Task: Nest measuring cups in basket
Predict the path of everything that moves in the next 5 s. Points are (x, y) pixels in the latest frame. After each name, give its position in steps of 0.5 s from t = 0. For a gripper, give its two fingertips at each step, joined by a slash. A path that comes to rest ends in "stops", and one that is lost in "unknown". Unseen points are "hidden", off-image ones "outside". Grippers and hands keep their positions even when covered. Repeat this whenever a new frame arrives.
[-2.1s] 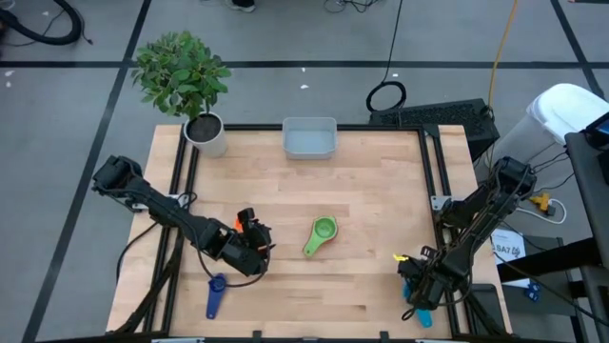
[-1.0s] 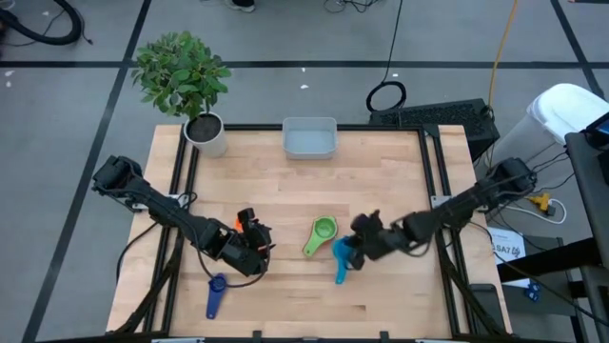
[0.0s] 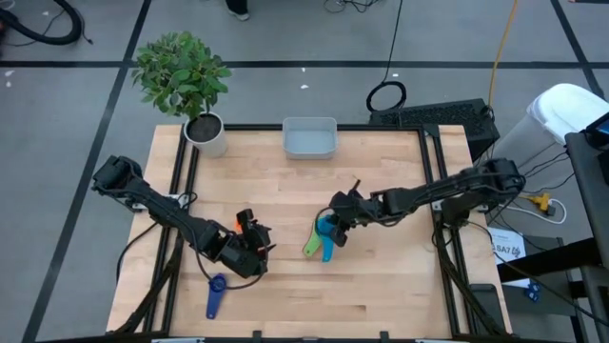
robot's right gripper: (326, 220)/(326, 220) (326, 219)/(327, 219) (326, 220)/(327, 218) (325, 221)/(328, 217) (326, 223)/(330, 215) (356, 231)/(358, 225) (352, 249)/(352, 247) (340, 253)/(340, 253) (330, 257)/(330, 257) (322, 256)/(322, 256) (315, 255)/(315, 255)

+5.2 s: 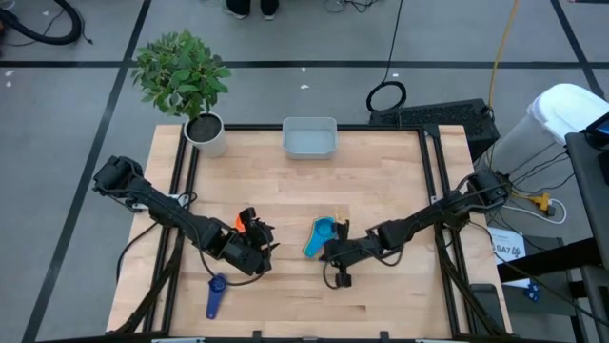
orange measuring cup: (248, 230) (248, 230) (250, 229) (256, 230) (262, 232) (264, 232) (264, 233) (263, 235) (263, 240) (290, 227) (304, 229)
robot's left gripper: (275, 229)/(279, 244) (238, 213)/(246, 225) (230, 209)/(241, 219) (225, 213)/(235, 221) (236, 218)/(247, 226) (248, 218)/(258, 225) (244, 219)/(255, 226) (248, 222)/(256, 228) (262, 226)/(263, 227) (295, 210)/(295, 210) (318, 212)/(318, 212)
robot's right gripper: (318, 259)/(318, 259) (330, 245)/(330, 245) (341, 239)/(341, 239) (355, 233)/(355, 230) (358, 225)/(359, 222) (361, 225)/(361, 222) (361, 231)/(362, 228) (361, 232)/(361, 229) (361, 232)/(361, 229) (366, 232)/(367, 229) (367, 231)/(367, 228)

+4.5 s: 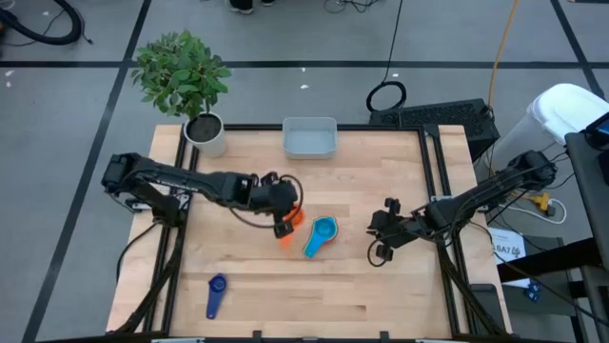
orange measuring cup: (292, 226) (305, 229) (317, 232) (320, 235) stops
robot's left gripper: (295, 207)/(295, 208) (319, 212)/(319, 212) (322, 215)/(322, 216) (322, 217)/(322, 217) (321, 218)/(322, 221) (308, 211)/(310, 216) (252, 238)/(254, 243) (223, 283)/(226, 287) (202, 282)/(213, 295) (205, 283)/(214, 293) (213, 273)/(222, 283)

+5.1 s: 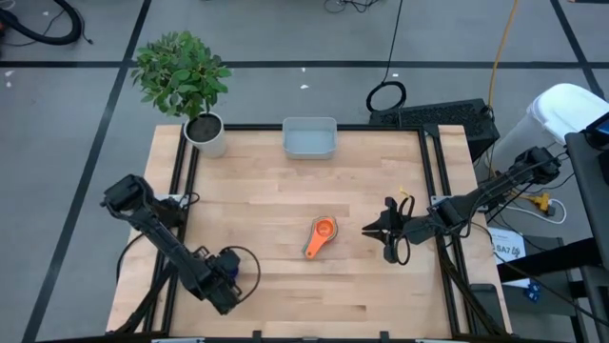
dark blue measuring cup: (226, 282) (256, 258) (263, 252) (263, 252) (263, 251) (263, 247) (265, 248) (271, 244) (290, 234) (309, 228) (315, 232)
robot's left gripper: (217, 270)/(226, 280) (248, 247)/(255, 257) (260, 228)/(267, 239) (260, 227)/(266, 238) (259, 230)/(265, 241) (264, 233)/(266, 235) (266, 234)/(266, 234) (271, 233)/(271, 233) (294, 217)/(294, 217) (310, 214)/(311, 215) (313, 215)/(313, 215)

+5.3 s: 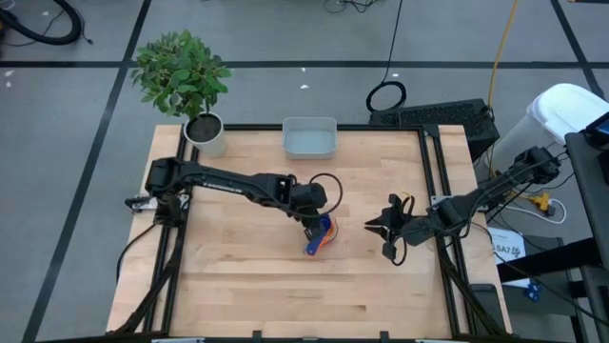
robot's left gripper: (319, 218)/(319, 219) (320, 220)/(320, 221) (317, 220)/(317, 221) (320, 221)/(320, 221) (320, 220)/(322, 223) (310, 224)/(311, 227) (297, 240)/(298, 244) (314, 247)/(321, 263) (319, 241)/(329, 254) (324, 242)/(335, 253) (303, 229)/(311, 243)
robot's right gripper: (365, 227)/(365, 224) (365, 227)/(365, 224) (365, 227)/(365, 224) (365, 227)/(365, 224) (366, 227)/(366, 224) (365, 236)/(365, 233) (363, 244)/(363, 241) (363, 242)/(363, 234) (367, 250)/(367, 240) (373, 246)/(371, 236) (374, 244)/(373, 234)

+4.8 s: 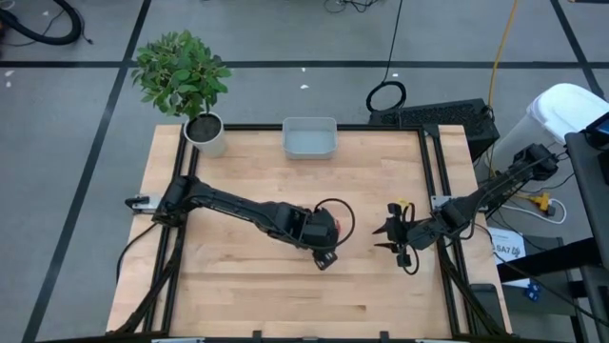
light blue measuring cup: (321, 235) (320, 233) (320, 233) (320, 233) (320, 233) (320, 233) (320, 231) (317, 224) (305, 191) (295, 147) (297, 142)
orange measuring cup: hidden (319, 234) (319, 234) (319, 234) (319, 234) (319, 234) (319, 232) (316, 225) (305, 191) (294, 147) (296, 142)
dark blue measuring cup: hidden (318, 235) (318, 235) (318, 235) (318, 235) (318, 234) (318, 232) (315, 225) (304, 191) (293, 147) (295, 142)
green measuring cup: (321, 234) (321, 233) (321, 233) (321, 233) (321, 233) (321, 233) (321, 231) (318, 224) (306, 191) (296, 147) (298, 143)
red measuring cup: (324, 235) (324, 235) (324, 235) (324, 235) (324, 235) (324, 235) (324, 233) (320, 226) (308, 192) (298, 150) (301, 146)
robot's left gripper: (319, 234)/(328, 247) (296, 229)/(304, 244) (297, 222)/(305, 238) (297, 230)/(306, 248) (303, 229)/(313, 247) (304, 227)/(312, 243) (307, 233)/(311, 241) (303, 232)/(307, 239) (289, 190)/(292, 198) (276, 139)/(276, 148) (285, 136)/(284, 144)
robot's right gripper: (374, 244)/(372, 234) (374, 245)/(373, 235) (374, 245)/(373, 235) (375, 244)/(373, 234) (375, 244)/(374, 234) (376, 244)/(374, 234) (375, 244)/(374, 234) (375, 244)/(374, 234) (375, 244)/(374, 234) (364, 227)/(364, 217) (359, 217)/(360, 208)

